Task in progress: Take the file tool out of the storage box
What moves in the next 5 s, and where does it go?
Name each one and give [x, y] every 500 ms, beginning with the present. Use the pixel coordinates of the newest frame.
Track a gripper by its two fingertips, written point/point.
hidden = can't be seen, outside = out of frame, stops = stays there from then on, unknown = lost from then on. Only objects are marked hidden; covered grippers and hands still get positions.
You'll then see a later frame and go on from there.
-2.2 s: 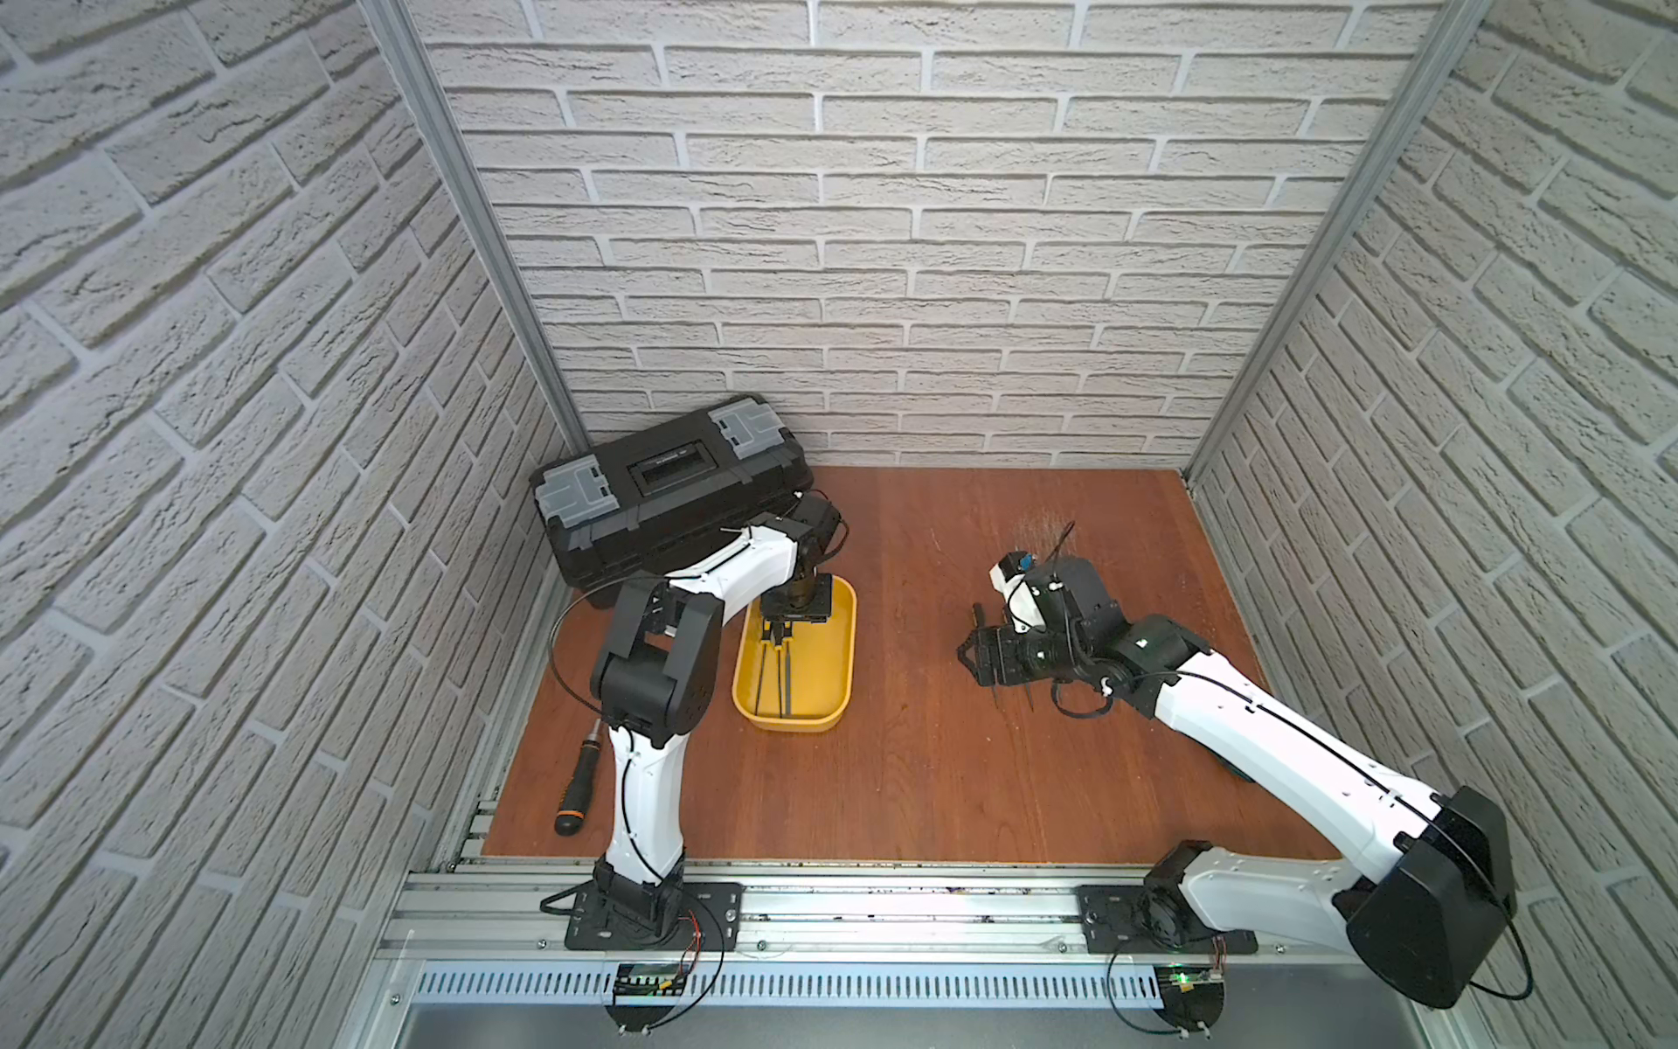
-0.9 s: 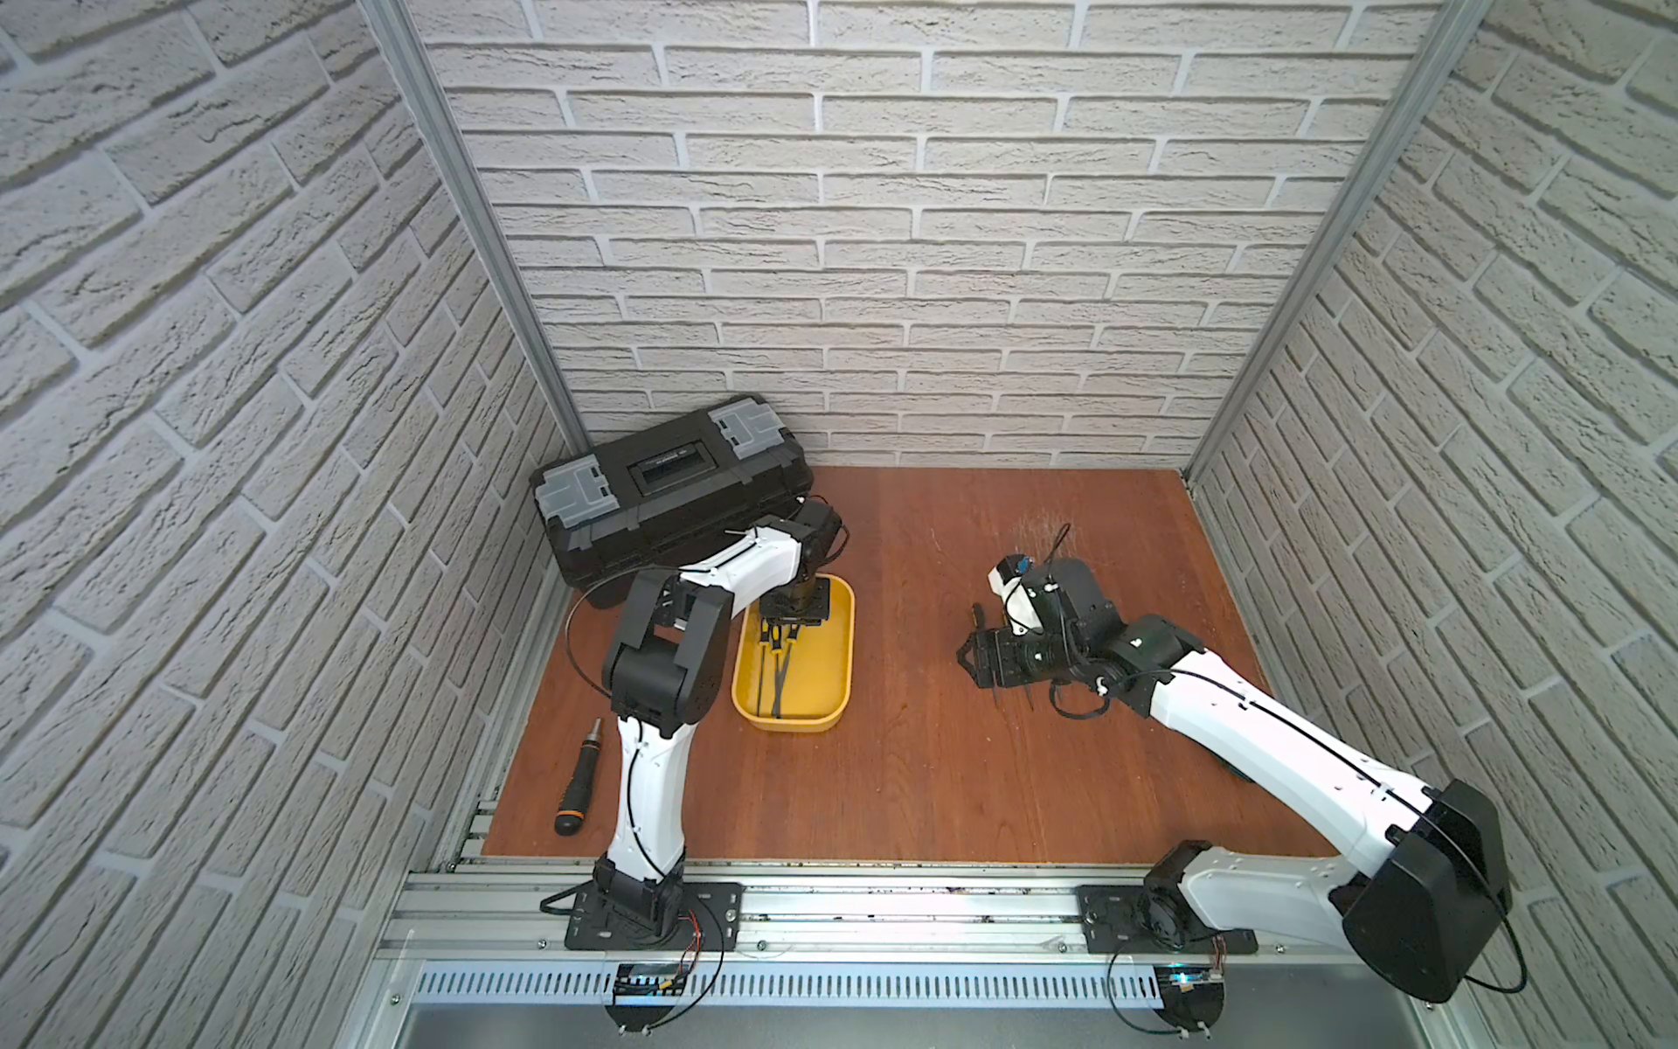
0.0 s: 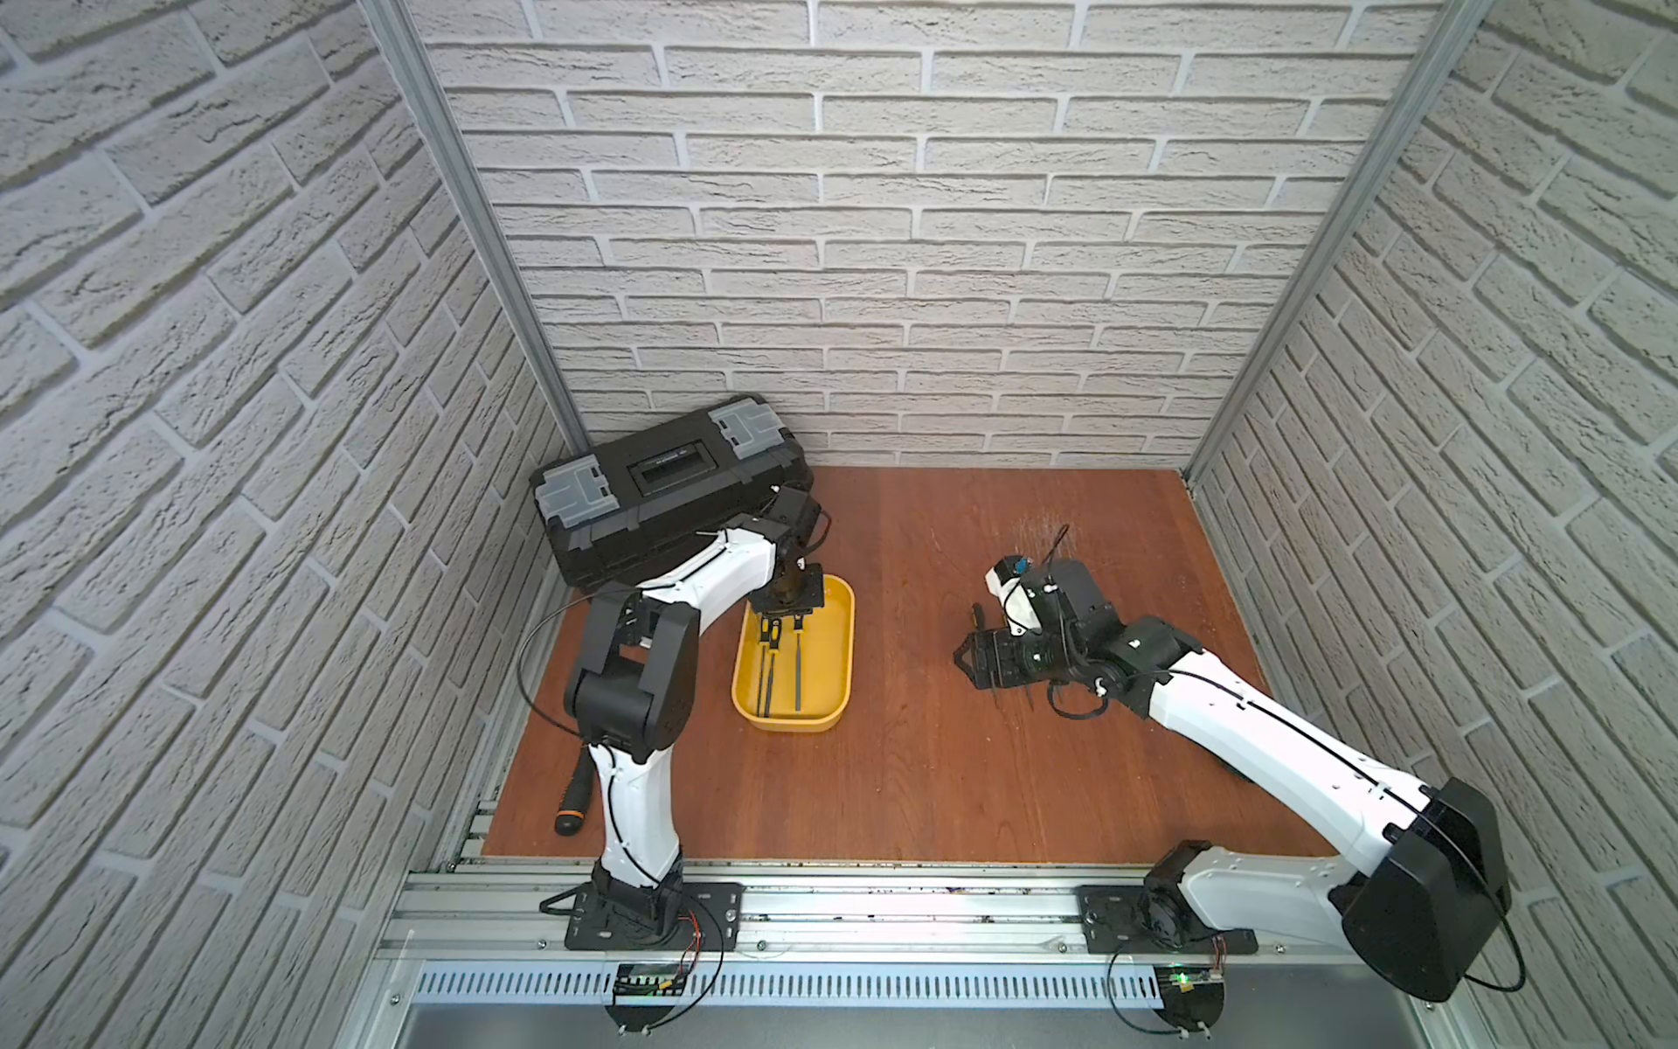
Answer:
black-handled file: [797, 656] [829, 616] [844, 611] [844, 609] [845, 608] [846, 608] [876, 601] [928, 601] hidden hidden hidden
robot's left gripper: [794, 609]/[804, 608] [815, 562]/[825, 559] [829, 561]/[837, 556] [831, 557]/[840, 552] [831, 555]/[840, 551] [826, 558]/[844, 548] [810, 560]/[859, 537] [791, 580]/[846, 565] [784, 592]/[841, 579] stops
robot's right gripper: [957, 657]/[1005, 649] [919, 665]/[953, 659] [872, 662]/[892, 657] [851, 661]/[865, 657] [849, 657]/[854, 655] [855, 658]/[856, 657] [890, 654]/[892, 654] [941, 661]/[943, 661] [955, 675]/[957, 675] [965, 690]/[968, 690] [963, 698]/[965, 698]

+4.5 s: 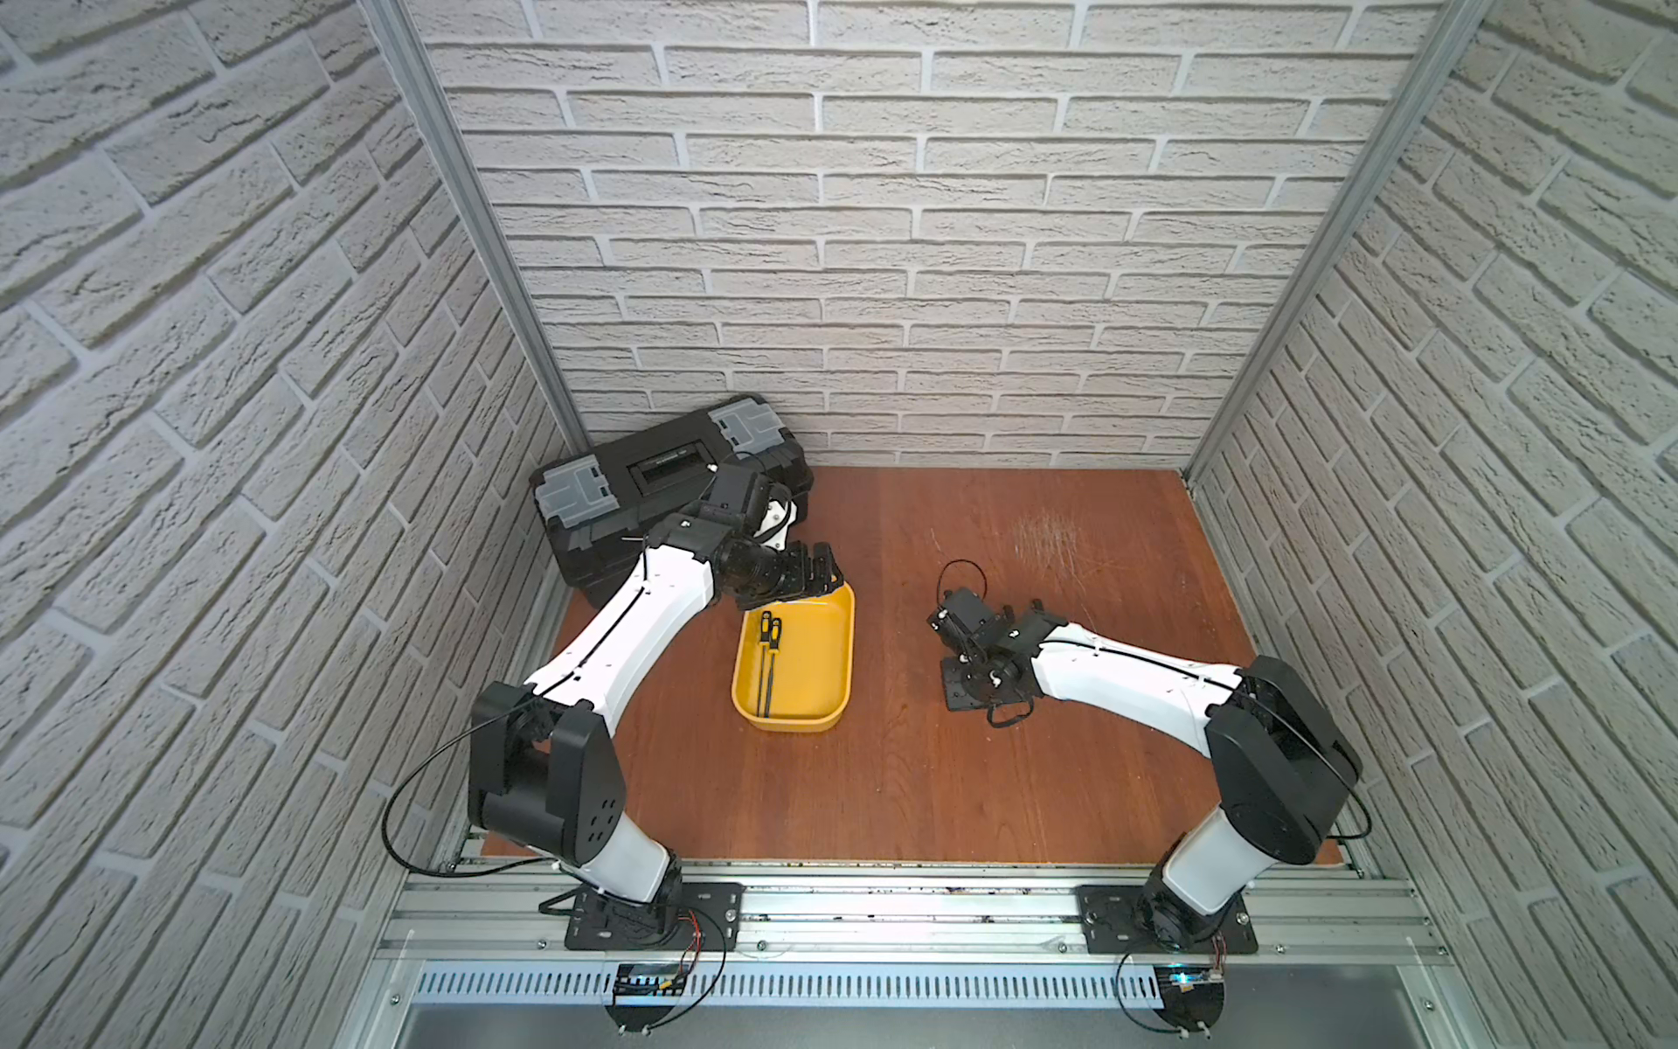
robot's left gripper: [784, 593]/[841, 581] [782, 590]/[839, 579] [778, 590]/[836, 578] [765, 596]/[826, 586] [756, 603]/[818, 596] [760, 611]/[817, 610] [772, 620]/[807, 622] [773, 623]/[802, 625] [768, 629]/[795, 629] [774, 636]/[797, 636] [782, 626]/[801, 626]
robot's right gripper: [966, 690]/[968, 690] [963, 698]/[965, 698] [962, 704]/[964, 704] [962, 707]/[964, 707] [952, 704]/[976, 702] [932, 663]/[988, 653] stops

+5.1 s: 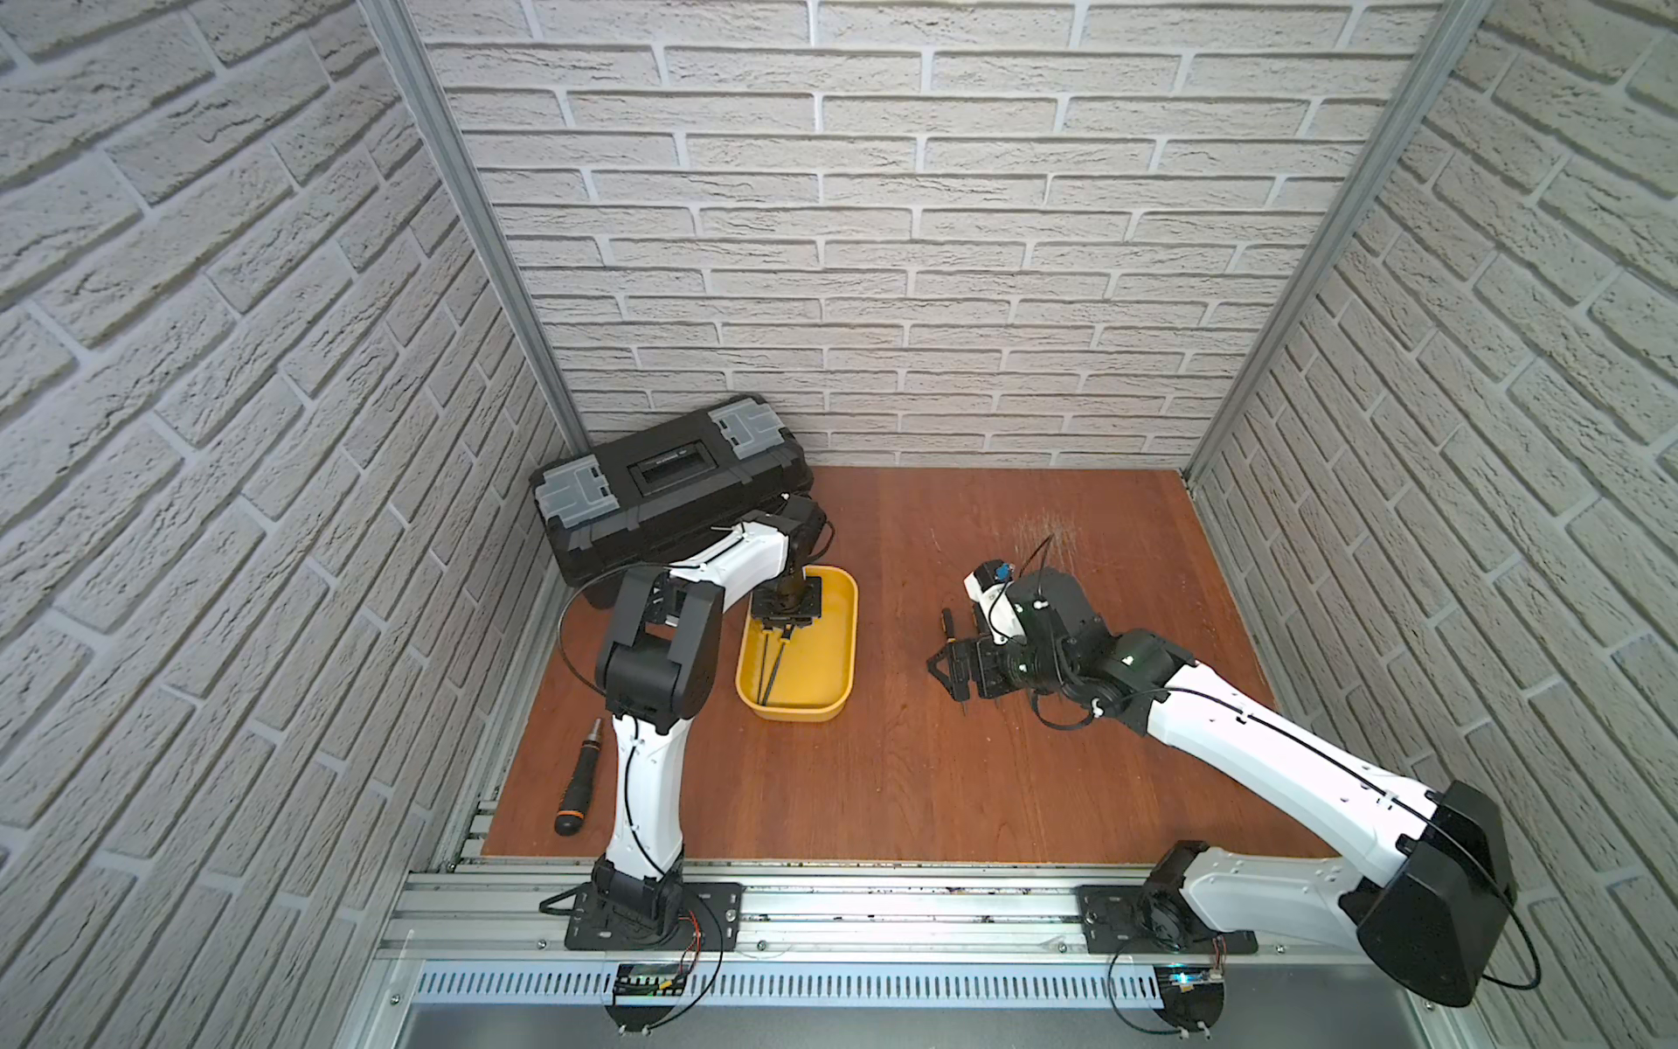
black-handled file: [779, 656] [800, 653] [832, 631] [859, 613] [866, 610] [873, 608] [880, 607] [887, 606] [905, 607] [924, 618] hidden
robot's left gripper: [784, 625]/[801, 624] [801, 620]/[812, 619] [831, 570]/[841, 567] [851, 572]/[861, 568] [860, 565]/[869, 561] [863, 566]/[872, 562] [865, 566]/[874, 562] [863, 566]/[877, 560] [822, 559]/[873, 537] [804, 568]/[858, 551] [794, 586]/[850, 571]
robot's right gripper: [931, 664]/[986, 650] [930, 665]/[985, 651] [910, 668]/[952, 659] [887, 664]/[907, 661] [872, 652]/[885, 651] [872, 647]/[875, 646] [871, 648]/[875, 647] [876, 648]/[878, 648] [910, 653]/[913, 652] [932, 665]/[935, 664] [932, 679]/[934, 679]

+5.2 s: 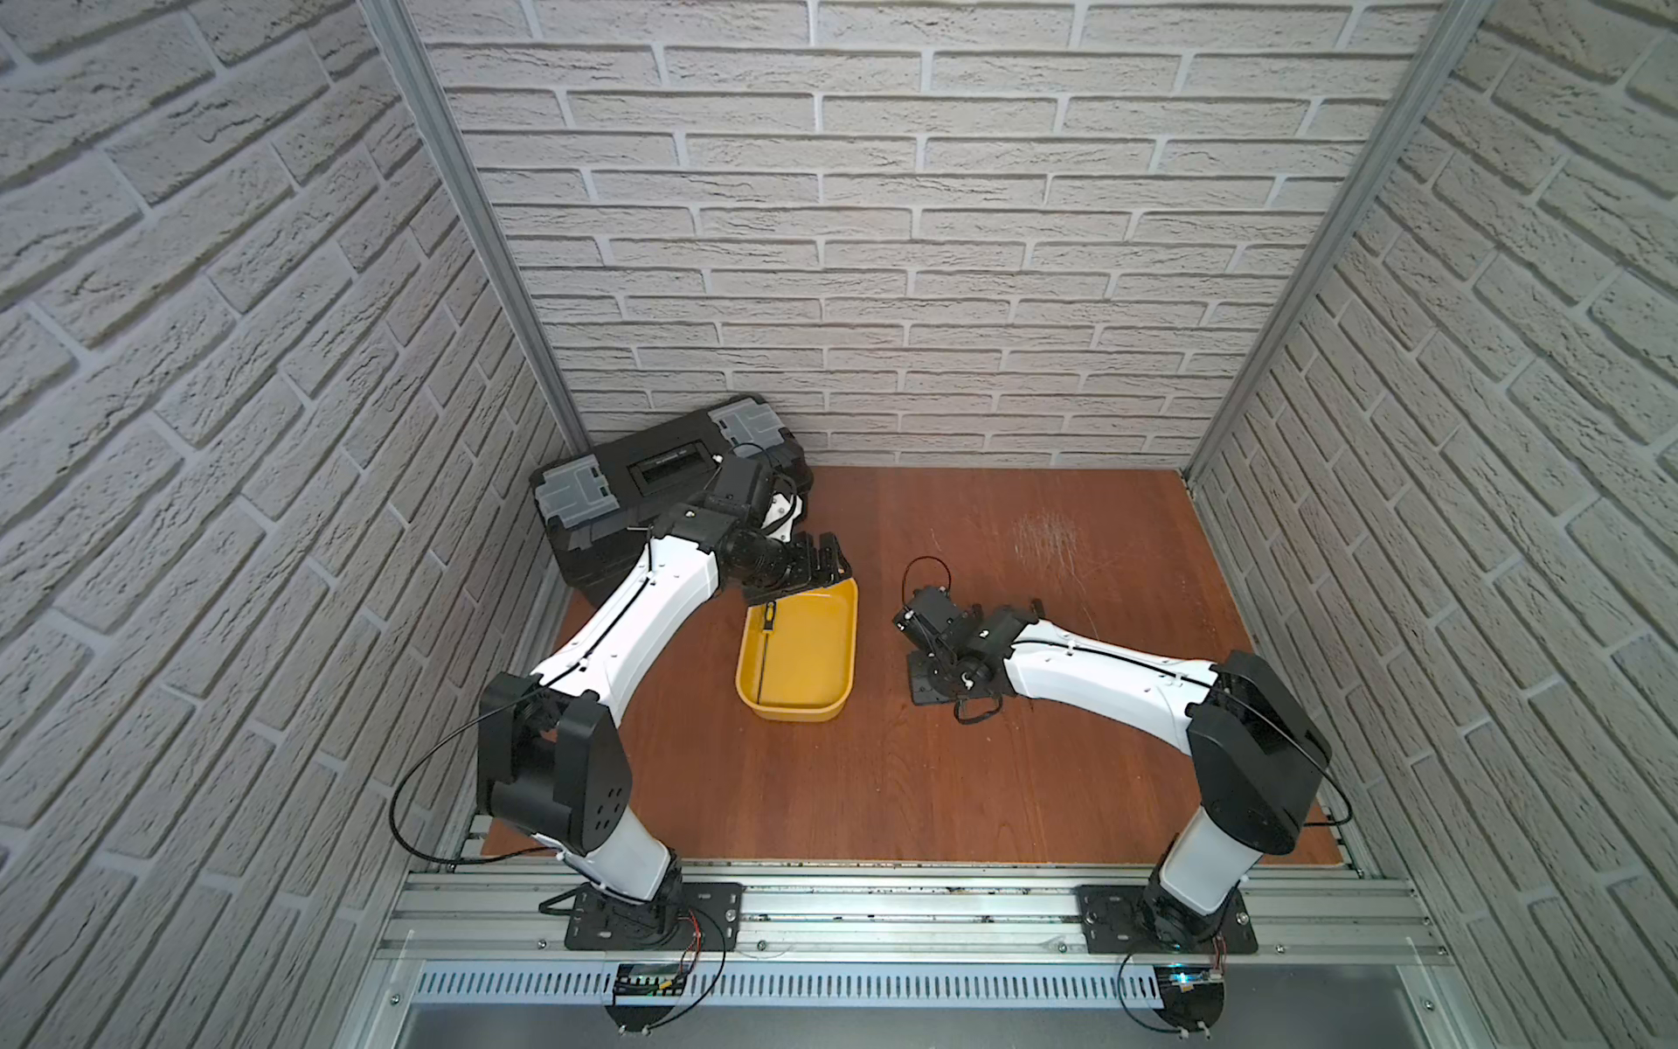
robot's left gripper: [793, 589]/[849, 573] [790, 591]/[846, 576] [783, 589]/[841, 575] [773, 593]/[832, 580] [770, 594]/[830, 581] [761, 597]/[822, 586] [754, 603]/[817, 596] [770, 606]/[815, 606] [767, 616]/[802, 618] stops
robot's right gripper: [930, 683]/[932, 683] [929, 688]/[931, 687] [930, 696]/[933, 696] [931, 700]/[933, 699] [925, 699]/[938, 699] [922, 659]/[946, 657] [917, 645]/[978, 633] [938, 649]/[996, 635] stops

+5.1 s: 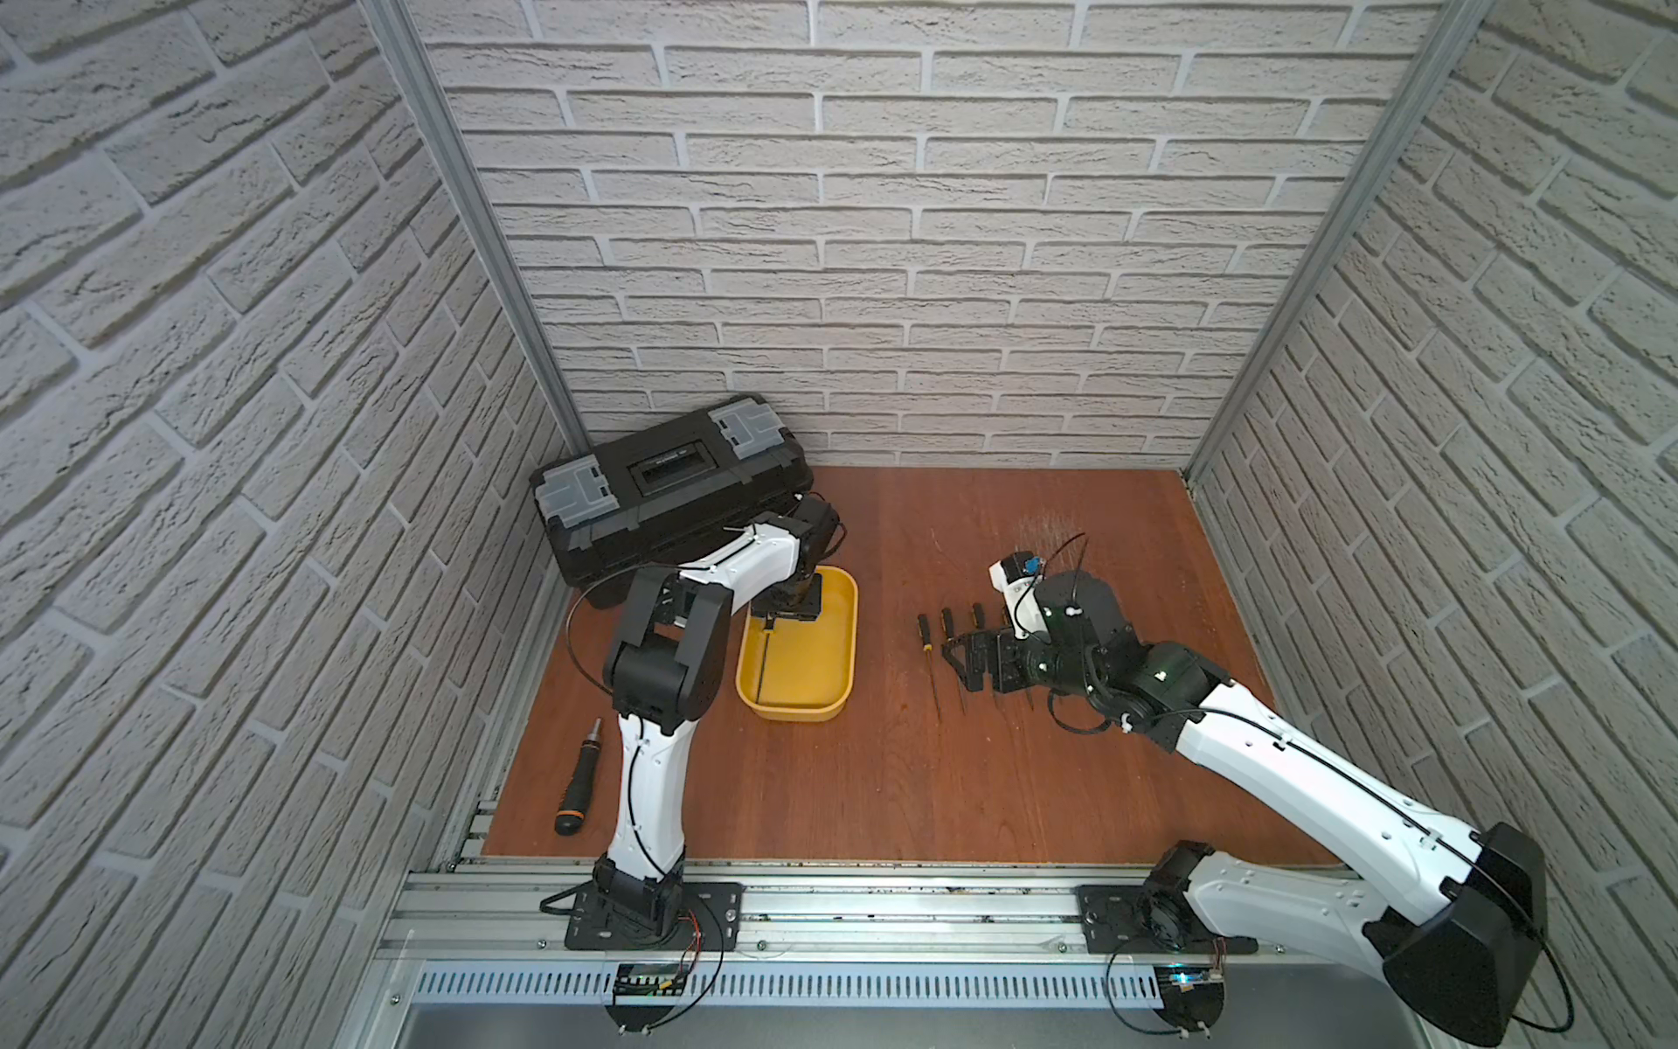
black-handled file: [763, 653] [774, 651] [785, 649] [799, 651] [814, 636] [825, 621] [831, 617] [838, 612] [841, 611] [854, 613] [886, 617]
robot's left gripper: [765, 612]/[797, 615] [775, 605]/[797, 606] [787, 603]/[798, 602] [794, 605]/[804, 604] [811, 578]/[821, 576] [817, 566]/[826, 562] [821, 559]/[829, 554] [824, 555]/[832, 550] [822, 555]/[829, 550] [808, 562]/[833, 546] [799, 569]/[846, 547]
robot's right gripper: [945, 649]/[1002, 637] [945, 650]/[1002, 639] [944, 650]/[1002, 639] [943, 655]/[1000, 644] [924, 661]/[963, 655] [859, 664]/[885, 660] [841, 655]/[859, 652] [836, 650]/[844, 649] [841, 650]/[844, 650] [858, 655]/[861, 654] [900, 659]/[903, 659]

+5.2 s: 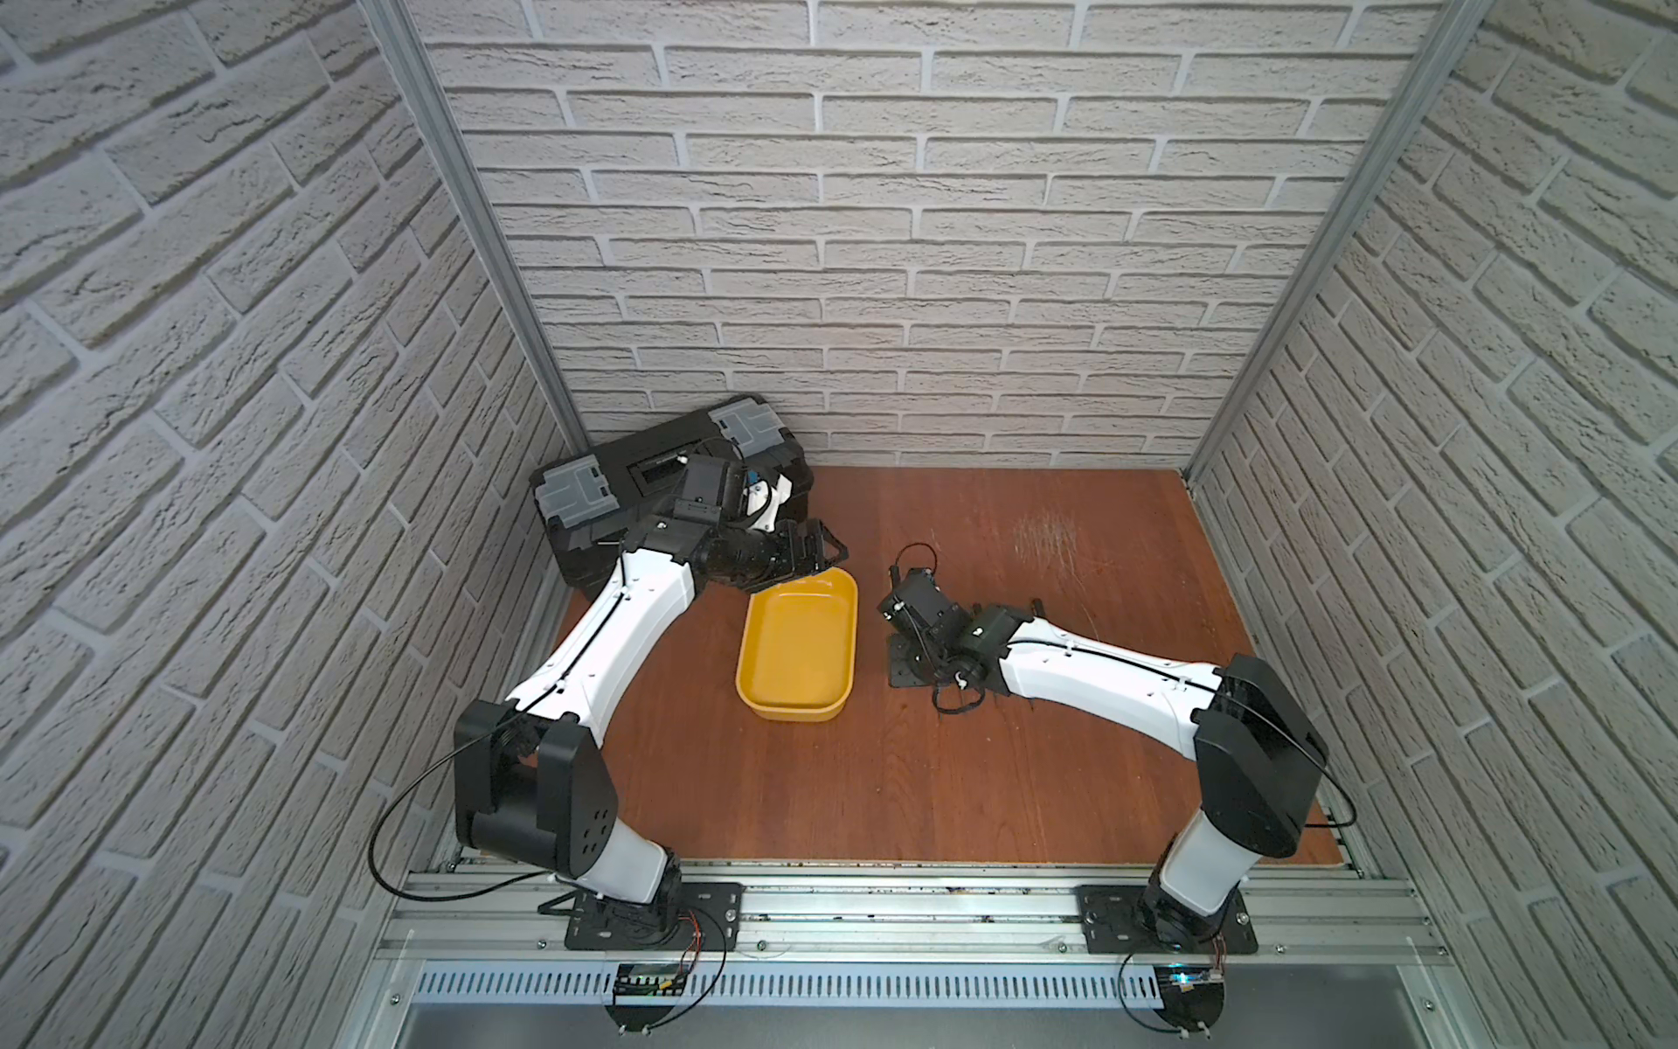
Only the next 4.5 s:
black-handled file: [899, 619] hidden hidden hidden hidden hidden [902, 663] stops
robot's left gripper: [796, 570]/[845, 554] [778, 584]/[832, 576] [768, 591]/[824, 585] [767, 595]/[823, 589] [765, 597]/[822, 591] [765, 602]/[822, 595] [759, 602]/[817, 596] [747, 600]/[808, 594] [716, 581]/[781, 578] [649, 604]/[719, 598]
robot's right gripper: [901, 661]/[905, 661] [900, 675]/[903, 675] [900, 683]/[904, 683] [902, 694]/[906, 693] [904, 697]/[907, 697] [899, 697]/[912, 697] [902, 678]/[925, 677] [946, 621]/[1007, 617] [1042, 598]/[1111, 598] [1089, 601]/[1155, 606]

